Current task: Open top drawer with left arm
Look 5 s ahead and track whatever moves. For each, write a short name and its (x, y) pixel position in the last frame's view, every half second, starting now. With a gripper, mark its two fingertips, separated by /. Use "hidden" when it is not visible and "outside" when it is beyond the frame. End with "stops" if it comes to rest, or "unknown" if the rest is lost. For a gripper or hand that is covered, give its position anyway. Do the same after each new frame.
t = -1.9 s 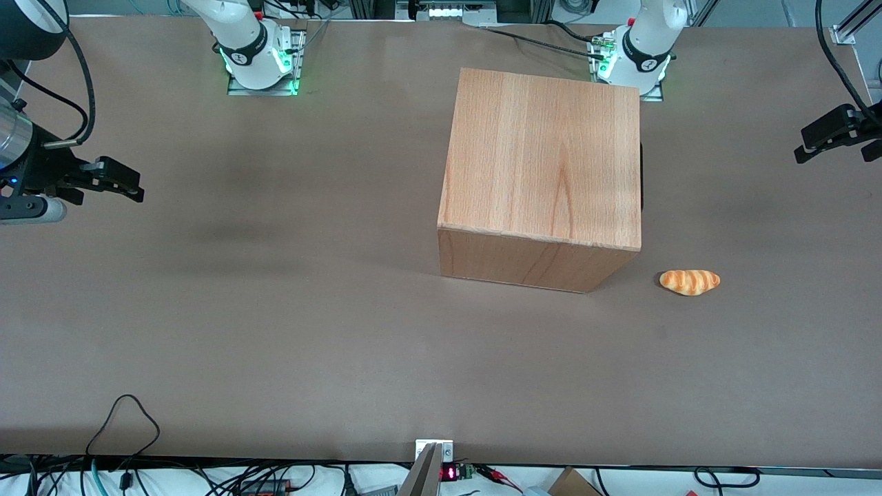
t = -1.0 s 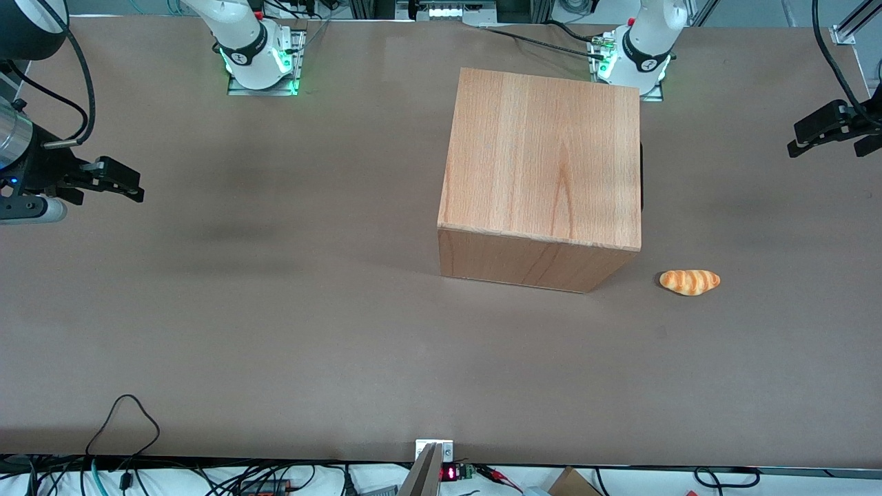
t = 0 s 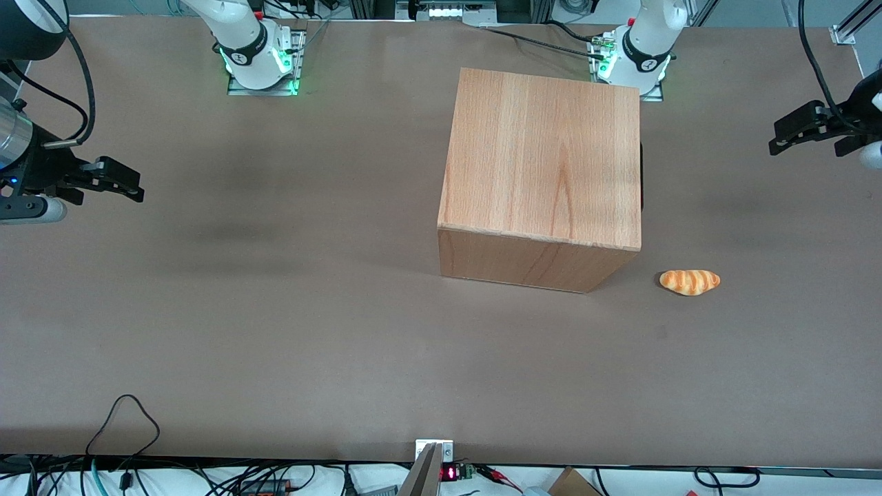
right gripper: (770, 150)/(774, 131) (753, 151)/(756, 133) (705, 163)/(709, 148) (672, 179)/(675, 167) (651, 186)/(655, 175) (641, 186)/(644, 175) (634, 185)/(636, 175) (635, 185)/(635, 177) (638, 185)/(638, 180) (641, 188)/(641, 183) (650, 192)/(650, 186)

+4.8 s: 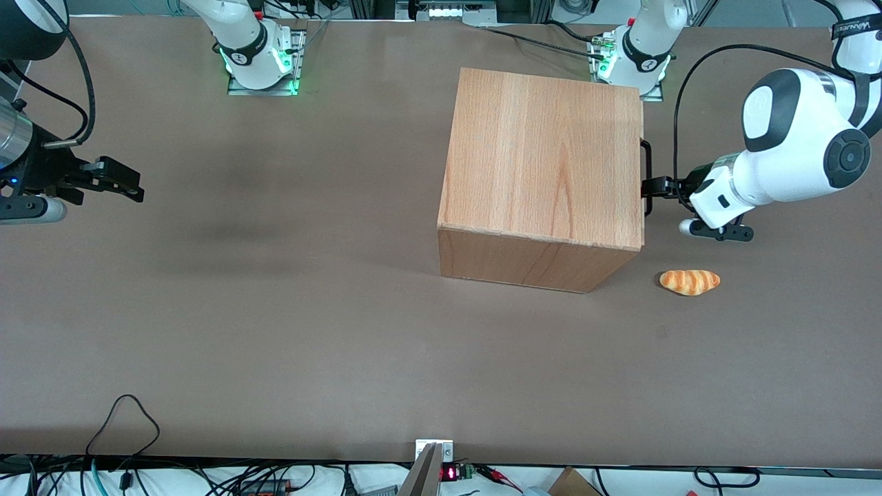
wooden top drawer with black handle: (573, 179) (591, 181) (609, 184) (632, 186) (654, 188) (667, 189) stops
right gripper: (644, 190)/(644, 185) (661, 194)/(661, 189) (680, 198)/(680, 193) (703, 202)/(703, 197) (726, 206)/(726, 200) (739, 207)/(739, 202) (747, 210)/(746, 204) (760, 211)/(758, 204) (779, 204)/(781, 194) (782, 190)/(789, 176) (770, 173)/(777, 156)

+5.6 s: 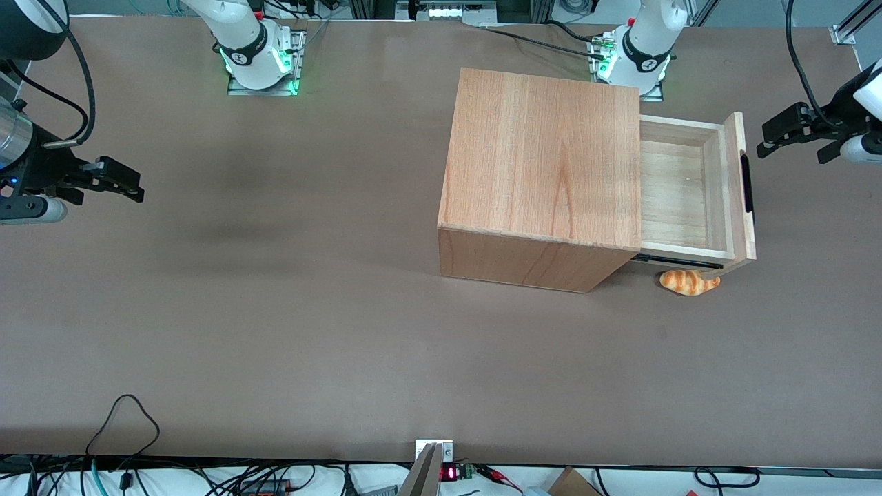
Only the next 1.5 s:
right gripper: (758, 153)/(763, 134) (770, 149)/(774, 128) (778, 149)/(782, 127) (779, 149)/(783, 127)

